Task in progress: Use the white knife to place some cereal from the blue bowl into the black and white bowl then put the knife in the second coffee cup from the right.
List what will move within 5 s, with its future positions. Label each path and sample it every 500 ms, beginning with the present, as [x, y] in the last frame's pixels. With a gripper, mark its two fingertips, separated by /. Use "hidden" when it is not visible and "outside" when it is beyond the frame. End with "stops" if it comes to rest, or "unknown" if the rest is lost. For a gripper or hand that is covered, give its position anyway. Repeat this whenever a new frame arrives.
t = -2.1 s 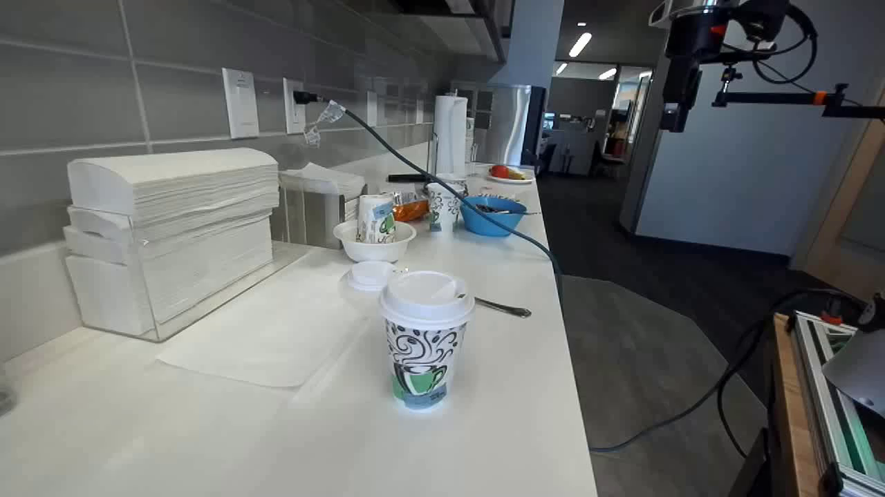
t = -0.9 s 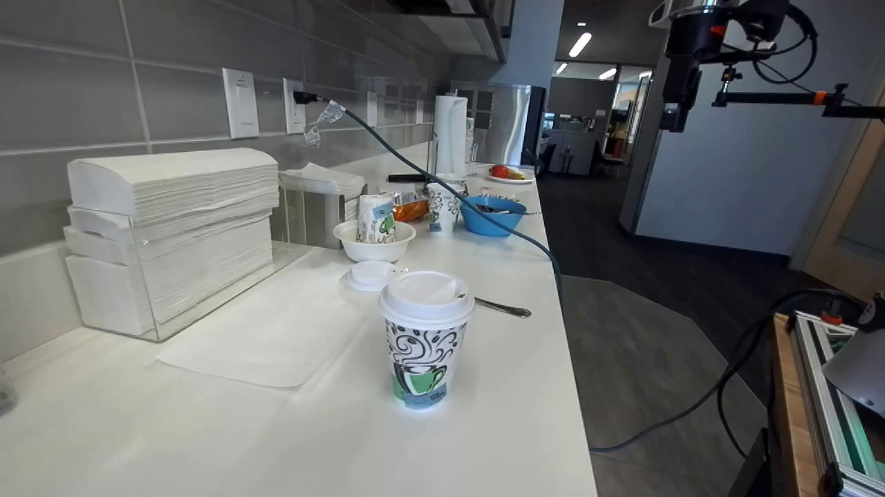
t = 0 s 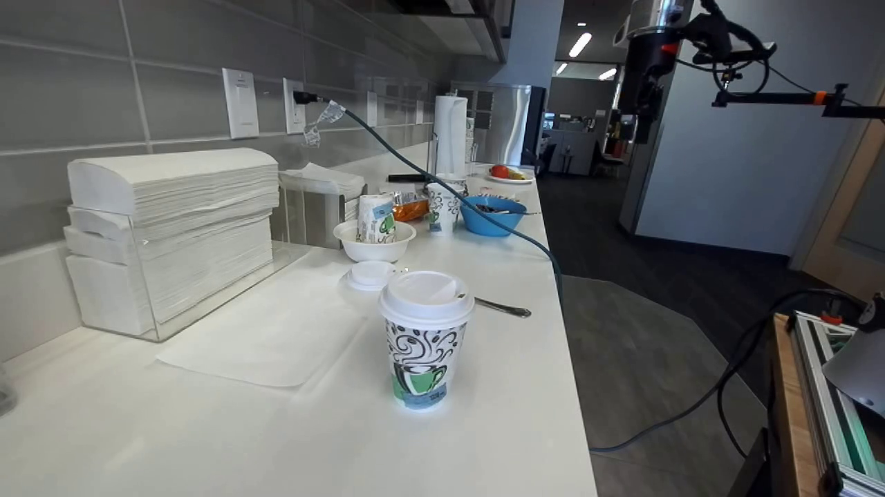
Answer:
gripper: [639, 144]/[626, 140] [583, 163]/[563, 157] [543, 179]/[521, 176] [524, 194]/[501, 192] [518, 196]/[494, 194] [505, 203]/[486, 202] [501, 207]/[486, 206] [495, 212]/[482, 211] stops

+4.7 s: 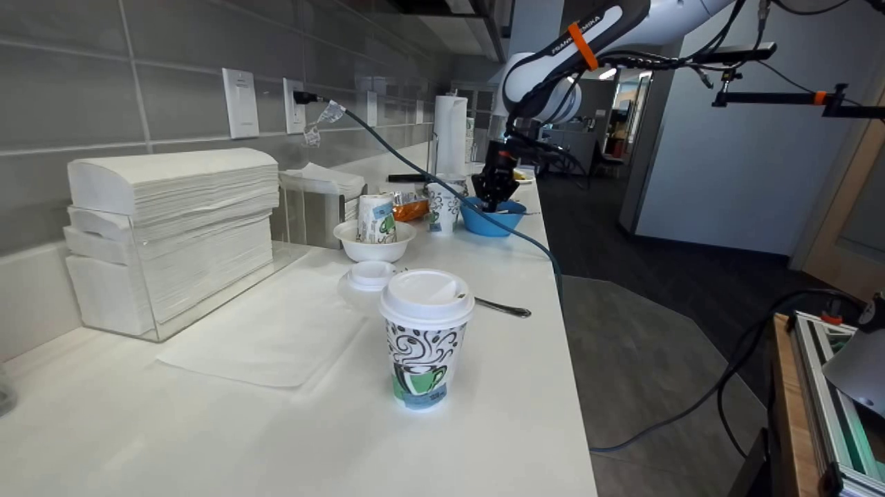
white plastic knife: [489, 210] [488, 210] [486, 209] [484, 208] [483, 208] [484, 207] [486, 204] [491, 201] [496, 198] [502, 193] [507, 185]
gripper: [489, 216]/[485, 216] [489, 216]/[485, 215] [486, 214]/[482, 214] [484, 212]/[481, 212] [484, 211]/[481, 211] [487, 208]/[483, 208] [487, 203]/[483, 203] [492, 202]/[488, 202] [497, 200]/[494, 200] [504, 196]/[500, 196] [508, 187]/[505, 187]

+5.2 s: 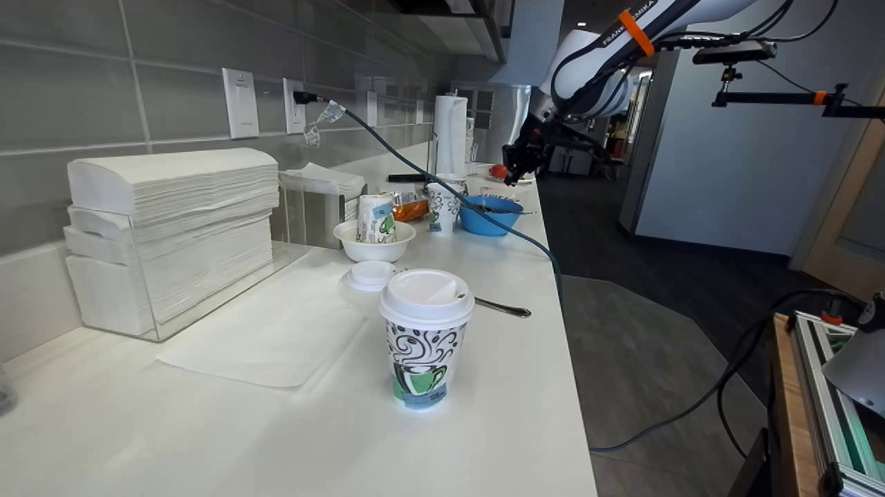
white plastic knife: [509, 182] [514, 176] [517, 174] [516, 177] [512, 182] [507, 181] [496, 178] [486, 175] [481, 170] [486, 163] [489, 158]
gripper: [510, 184]/[506, 184] [515, 176]/[512, 176] [521, 174]/[517, 173] [519, 178]/[516, 178] [515, 185]/[511, 185] [516, 183]/[512, 183] [513, 183]/[509, 182] [493, 177]/[489, 177] [482, 173]/[478, 172] [490, 165]/[486, 164] [490, 163]/[486, 162]

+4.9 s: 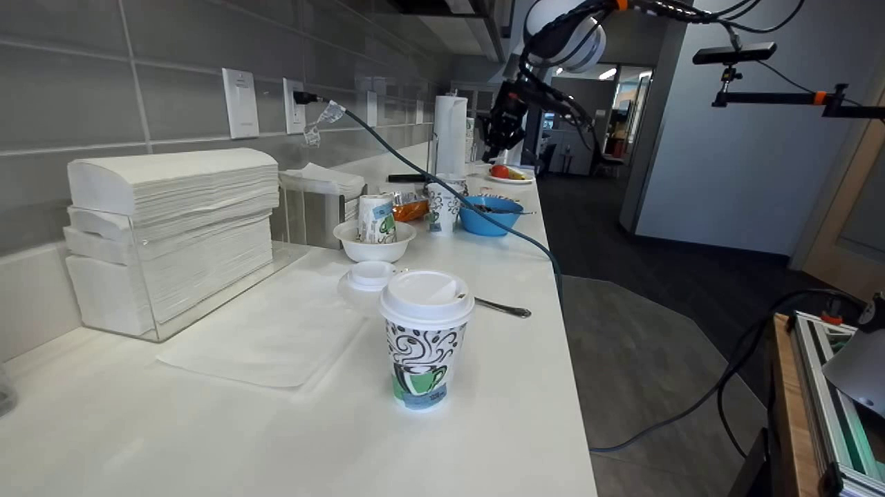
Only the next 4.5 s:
white plastic knife: [488, 159] [492, 157] [489, 152] [473, 163] [459, 170] [453, 174] [448, 189] stops
gripper: [490, 162]/[486, 161] [496, 163]/[492, 161] [494, 155]/[489, 153] [478, 168]/[474, 165] [461, 172]/[457, 169] [457, 177]/[452, 174] [466, 179]/[444, 166] [480, 168]/[447, 151] [501, 158]/[471, 149] [536, 136]/[514, 132]

